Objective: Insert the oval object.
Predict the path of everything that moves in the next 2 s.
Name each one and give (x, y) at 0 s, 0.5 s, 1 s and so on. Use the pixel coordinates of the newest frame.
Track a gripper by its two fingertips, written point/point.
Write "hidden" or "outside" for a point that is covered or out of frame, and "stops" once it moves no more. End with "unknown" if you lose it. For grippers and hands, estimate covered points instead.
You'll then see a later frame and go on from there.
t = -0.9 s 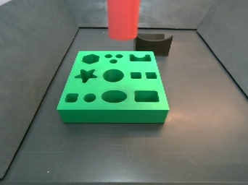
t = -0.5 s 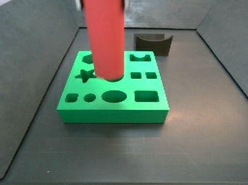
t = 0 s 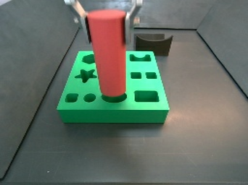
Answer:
red oval peg: (110, 52) (112, 62) (109, 67) (107, 72) (104, 77)
green shape-sorter block: (114, 86) (114, 86) (112, 86) (110, 87) (108, 87)
robot gripper: (90, 42)/(127, 44) (93, 52)/(128, 54) (91, 58)/(125, 60) (89, 63)/(122, 66) (88, 69)/(119, 73)

